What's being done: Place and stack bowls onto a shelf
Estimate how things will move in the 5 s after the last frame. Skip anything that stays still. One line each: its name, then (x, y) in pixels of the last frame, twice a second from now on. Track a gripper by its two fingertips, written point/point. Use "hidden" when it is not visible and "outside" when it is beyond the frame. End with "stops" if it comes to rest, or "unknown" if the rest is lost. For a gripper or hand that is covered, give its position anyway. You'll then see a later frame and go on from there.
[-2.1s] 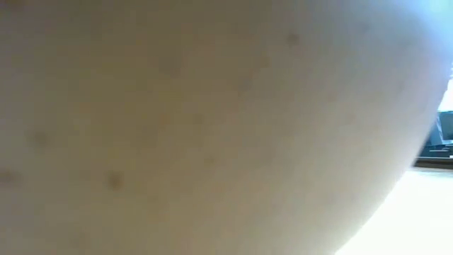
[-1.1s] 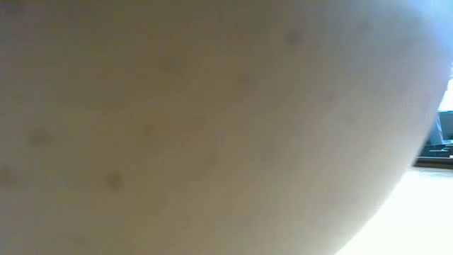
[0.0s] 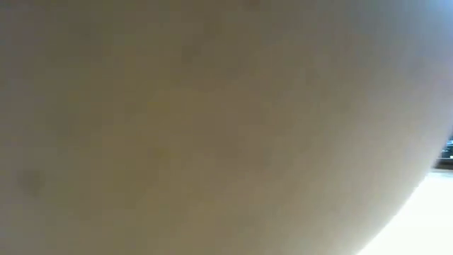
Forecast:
speckled white bowl: (212, 113) (258, 103) (263, 8) (233, 15) (236, 21) (248, 28) (257, 36) (264, 41) (266, 36) (270, 39) (271, 43)
robot's left gripper: (193, 33)/(190, 10) (203, 41)/(203, 41) outside (213, 10)/(213, 10) (217, 27)/(218, 27) (235, 28)/(235, 28) (246, 40)/(246, 40) (247, 32)/(247, 32) (250, 26)/(250, 26) (253, 25)/(253, 25) (250, 27)/(252, 27)
robot's right gripper: outside outside outside outside outside/(325, 0) (324, 5)/(325, 5) (316, 11)/(318, 12) (287, 17)/(290, 18) (285, 21)/(288, 21) (281, 31)/(284, 30) (281, 28)/(281, 28)

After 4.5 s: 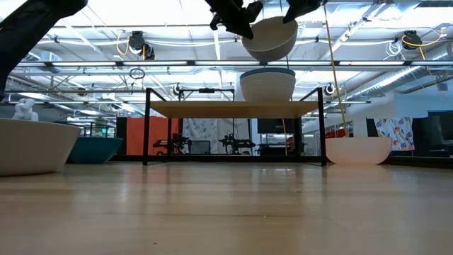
speckled white bowl: (270, 39) (271, 43) (270, 40) (270, 40) (270, 31) (264, 35) (267, 71) (274, 79) stops
robot's left gripper: (253, 25)/(253, 25) (250, 27)/(252, 27) (250, 16)/(253, 15) (242, 0)/outside outside outside outside outside outside stops
robot's right gripper: (281, 31)/(284, 30) (281, 28)/(281, 28) (279, 29)/(279, 29) (280, 32)/(280, 32) (275, 20)/(275, 20) (271, 35)/(271, 35) (272, 68)/(272, 68) (278, 73)/(279, 74) (266, 59)/(268, 60) (266, 57)/(266, 57) (267, 78)/(267, 78)

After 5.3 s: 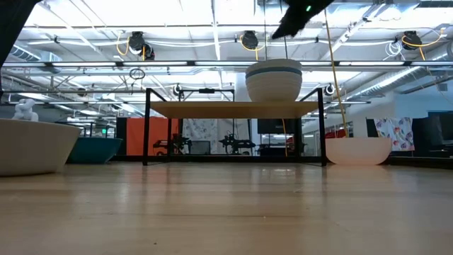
robot's right gripper: (272, 41)/(272, 41) outside outside (368, 1)/(365, 3) outside outside outside outside outside outside outside

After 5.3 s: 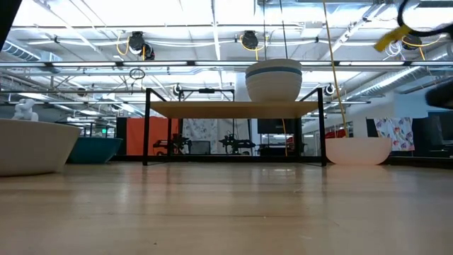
pink bowl: hidden hidden hidden (283, 26) (277, 43) (277, 55) (278, 65) stops
robot's left gripper: outside outside outside outside (200, 9)/(200, 7) (199, 12)/(199, 11) (199, 12)/(199, 10) outside (263, 16)/(266, 16) (278, 44)/(281, 43) (280, 56)/(282, 55)
robot's right gripper: outside (404, 39)/(404, 39) (304, 12)/(304, 12) (276, 26)/(276, 26) (273, 49)/(273, 49) (274, 55)/(274, 55) (274, 52)/(274, 52) (279, 29)/(279, 28) (298, 7)/(298, 4) (304, 1)/outside (304, 1)/outside

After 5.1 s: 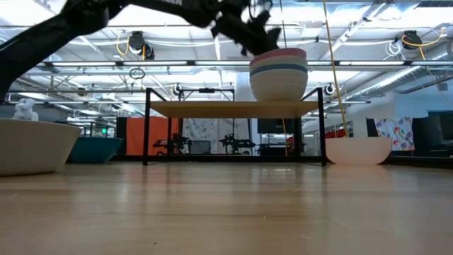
wide cream bowl: (26, 147) (26, 147) (26, 147) (26, 147) (26, 147) (26, 147) (26, 147) (23, 147) (22, 141) (45, 94) (69, 46)
robot's left gripper: (280, 47)/(283, 46) (225, 5)/(227, 5) (179, 5)/(184, 3) (167, 12)/(172, 10) (105, 40)/(112, 40) (29, 47)/(40, 51) (20, 76)/(32, 79) (16, 96)/(28, 99) (1, 118)/(12, 121) (13, 121)/(13, 121) (88, 31)/(88, 31)

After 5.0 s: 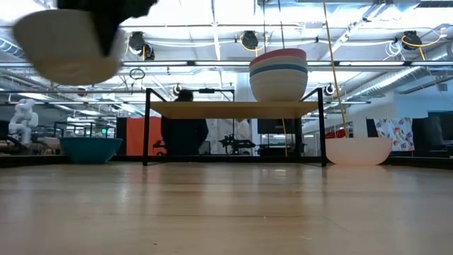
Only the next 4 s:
wide cream bowl: (69, 46) (142, 42) (192, 62) (198, 75) (197, 85) (196, 90) stops
robot's left gripper: (88, 31)/(88, 31) (156, 28)/(156, 28) (191, 48)/(191, 48) (189, 61)/(189, 61) (189, 66)/(188, 65) (189, 64)/(188, 63) (187, 65)/(186, 65) (182, 30)/(181, 29) outside

